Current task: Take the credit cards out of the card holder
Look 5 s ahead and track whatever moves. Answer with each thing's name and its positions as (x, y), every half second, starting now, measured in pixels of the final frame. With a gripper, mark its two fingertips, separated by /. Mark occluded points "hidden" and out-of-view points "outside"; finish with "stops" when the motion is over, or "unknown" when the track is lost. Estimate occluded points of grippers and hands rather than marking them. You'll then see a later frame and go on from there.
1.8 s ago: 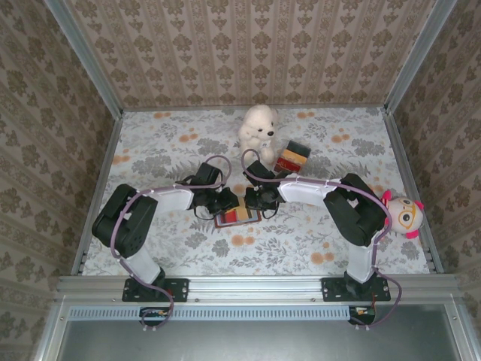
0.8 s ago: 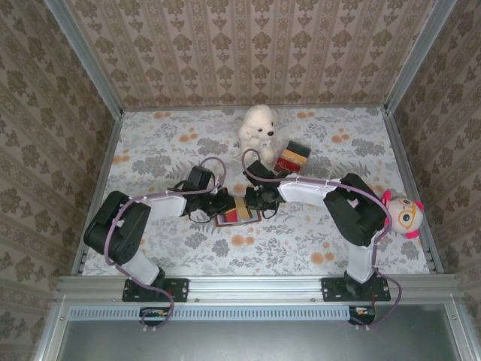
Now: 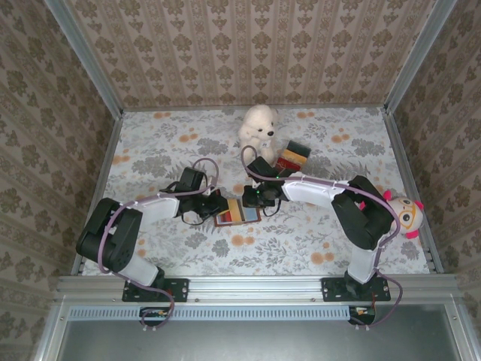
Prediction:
gold card with black stripe: (236, 210) (235, 211) (228, 209) (221, 206) (223, 183) (225, 170) (242, 163) (281, 151) (296, 148) (296, 151) (295, 155)
robot's left gripper: (229, 208)/(229, 208) (227, 208)/(228, 208) (229, 209)/(230, 208) (215, 205)/(215, 205) (216, 182)/(217, 182) (220, 169)/(220, 169) (213, 175)/(220, 167) (182, 184)/(204, 172) (175, 181)/(200, 172) (176, 181)/(201, 172) (179, 184)/(204, 175)
robot's right gripper: (246, 204)/(249, 204) (242, 209)/(244, 209) (240, 210)/(243, 210) (234, 204)/(240, 205) (228, 176)/(237, 181) (226, 168)/(229, 172) (239, 164)/(239, 164) (283, 147)/(283, 147) (303, 144)/(303, 144) (298, 147)/(298, 147) (295, 152)/(295, 152)

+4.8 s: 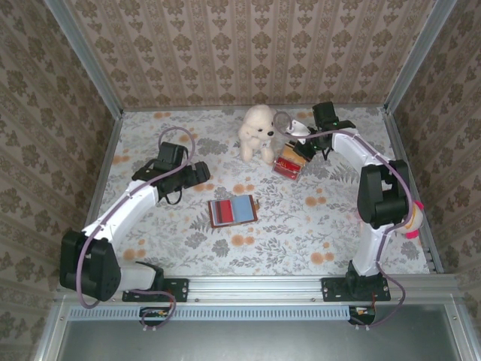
robot's left gripper: (178, 182)/(203, 173) (180, 185)/(204, 177) (182, 185)/(206, 177) (197, 199)/(215, 193) (211, 207)/(221, 203) (216, 208)/(220, 206) (215, 210)/(217, 208) stops
robot's right gripper: (295, 149)/(295, 149) (292, 157)/(294, 154) (295, 145)/(299, 140) (281, 161)/(287, 160) (238, 195)/(247, 196) (230, 203)/(236, 204) (230, 208)/(236, 209) (229, 210)/(233, 211) (228, 210)/(231, 210) (230, 210)/(230, 210) (233, 209)/(233, 209)

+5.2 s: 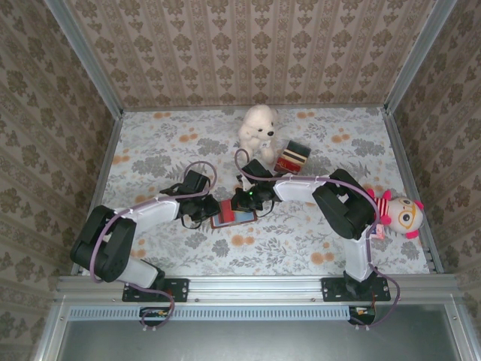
red card with black stripe: (226, 211) (226, 211) (232, 208) (237, 199) (236, 183) (234, 173) (233, 168) (238, 167) (259, 167) (283, 158) (287, 154)
robot's left gripper: (214, 213)/(217, 211) (214, 213)/(217, 211) (214, 212)/(216, 211) (213, 209)/(220, 205) (220, 185)/(232, 177) (231, 169)/(233, 167) (232, 162)/(232, 162) (230, 162)/(231, 161) (194, 181)/(209, 174) (166, 186)/(190, 176) (162, 188)/(186, 179)
robot's right gripper: (233, 209)/(234, 209) (230, 210)/(233, 211) (237, 206)/(237, 206) (245, 198)/(245, 198) (243, 182)/(243, 182) (240, 172)/(240, 172) (235, 169)/(236, 171) (236, 167)/(236, 167) (263, 167)/(263, 167) (286, 157)/(286, 157) (291, 156)/(291, 156)

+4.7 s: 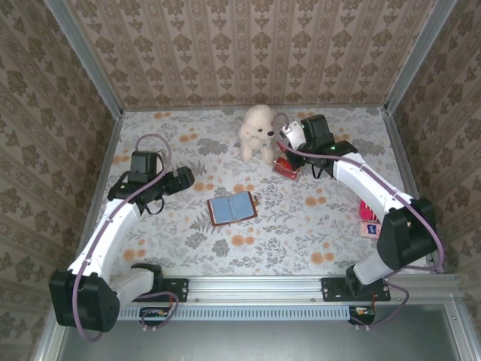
red card with black stripe: (286, 152) (288, 156) (287, 159) (288, 162) (289, 163) hidden hidden (289, 164) stops
robot's left gripper: (164, 186)/(188, 177) (161, 188)/(185, 179) (160, 190)/(184, 180) (161, 190)/(185, 181) (162, 190)/(185, 181) (182, 198)/(202, 190) (198, 205)/(216, 197) (186, 202)/(204, 192) (183, 206)/(201, 196) (198, 205)/(207, 199) (208, 208)/(214, 204)
robot's right gripper: (289, 152)/(289, 152) (291, 156)/(291, 156) (289, 160)/(289, 160) (290, 165)/(291, 164) (286, 159)/(291, 153) (259, 166)/(270, 163) (238, 194)/(250, 194) (228, 208)/(240, 205) (229, 212)/(244, 207) (233, 211)/(244, 207) (233, 211)/(244, 207)

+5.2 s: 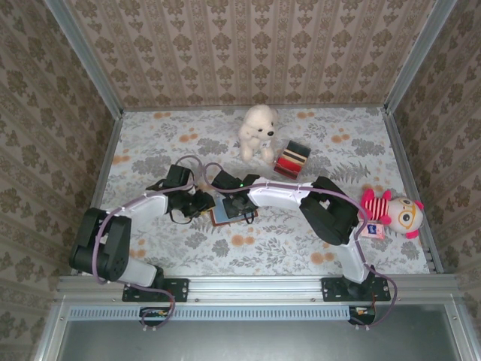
robot's left gripper: (209, 209)/(214, 206) (211, 207)/(215, 205) (215, 206)/(216, 206) (221, 202)/(221, 202) (225, 203)/(225, 203) (229, 194)/(231, 192) (209, 186)/(221, 179) (156, 170)/(181, 162) (130, 180)/(157, 172) (136, 179)/(163, 176) (144, 172)/(171, 173)
robot's right gripper: (234, 211)/(244, 207) (234, 211)/(244, 207) (235, 210)/(244, 207) (234, 209)/(242, 208) (234, 208)/(242, 208) (235, 204)/(244, 204) (247, 183)/(264, 184) (302, 151)/(330, 155) (335, 170)/(363, 176) (326, 167)/(353, 168) (320, 168)/(346, 168)

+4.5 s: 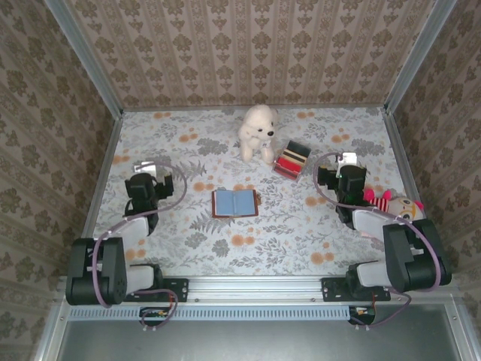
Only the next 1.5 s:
robot's left gripper: (136, 179)/(163, 176) (144, 172)/(171, 173) (148, 170)/(174, 171) (148, 170)/(174, 171)

